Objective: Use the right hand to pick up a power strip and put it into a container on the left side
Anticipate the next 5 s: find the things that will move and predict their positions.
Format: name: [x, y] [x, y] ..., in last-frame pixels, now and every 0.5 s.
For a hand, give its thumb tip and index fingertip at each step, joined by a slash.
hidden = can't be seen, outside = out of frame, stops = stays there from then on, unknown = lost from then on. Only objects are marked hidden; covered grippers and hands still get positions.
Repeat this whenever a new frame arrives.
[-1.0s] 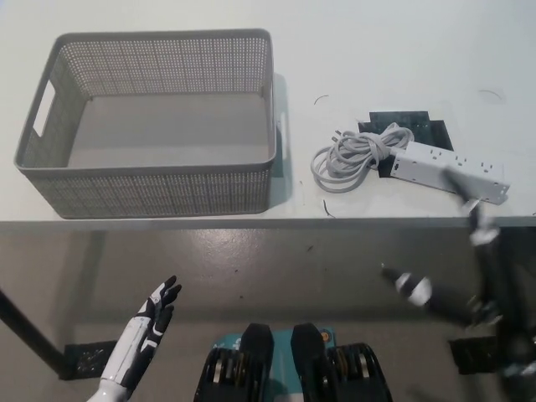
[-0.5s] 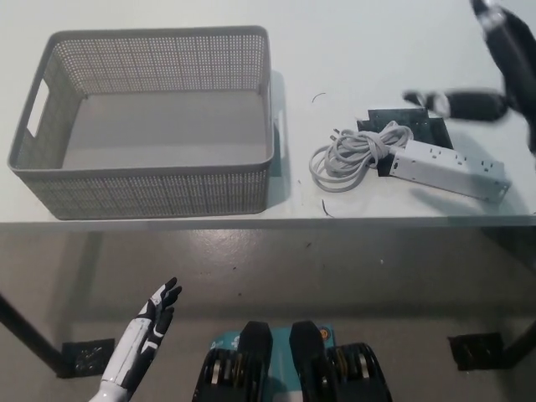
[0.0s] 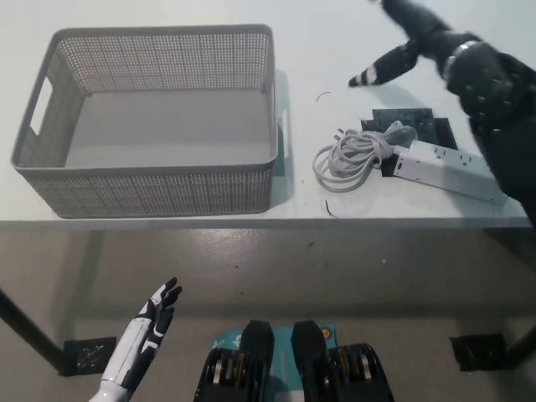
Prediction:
white power strip with bundled cord: [410, 162] [410, 162] [410, 162] [410, 162] [410, 162] [405, 160] [397, 149] [387, 145] [390, 146] [380, 121] [352, 44]
left robot hand: [172, 308]/[175, 279] [167, 300]/[173, 265] [166, 298]/[174, 257] [167, 296]/[175, 253] [166, 295]/[175, 252] [168, 294]/[178, 250] [171, 295]/[181, 252] [173, 290]/[183, 246] [176, 286]/[187, 242] [177, 281]/[188, 237] [176, 282]/[188, 238]
right robot hand: [350, 83]/[368, 0] [355, 140]/[338, 76] [361, 111]/[340, 48] [384, 132]/[361, 75] [400, 164]/[382, 108] [399, 186]/[384, 132] [390, 155]/[389, 114] [378, 121]/[398, 99] [405, 107]/[409, 98] [415, 76]/[413, 71] [412, 7]/[406, 3]

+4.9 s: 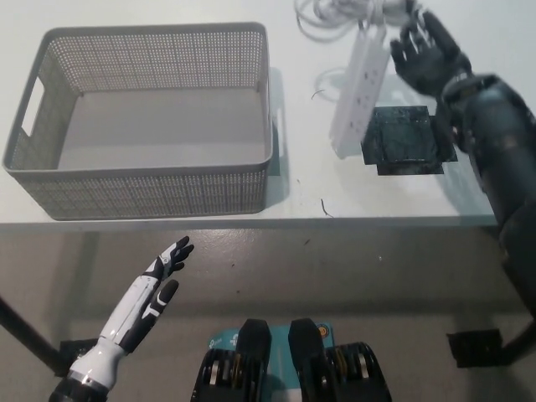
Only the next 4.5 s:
white power strip with bundled cord: [356, 54] [338, 4] [245, 10] [181, 47] [174, 107] [183, 121] stops
left robot hand: [176, 281]/[188, 237] [177, 285]/[188, 240] [184, 288]/[196, 245] [192, 291]/[205, 246] [203, 290]/[217, 244] [213, 289]/[227, 244] [214, 292]/[228, 249] [216, 296]/[230, 256] [218, 307]/[231, 268] [212, 320]/[225, 282]
right robot hand: [412, 7]/[406, 3] outside outside outside [199, 62]/[211, 20] [215, 44]/[245, 5] outside [339, 146]/[359, 48] [332, 313]/[357, 213] [343, 380]/[374, 285]

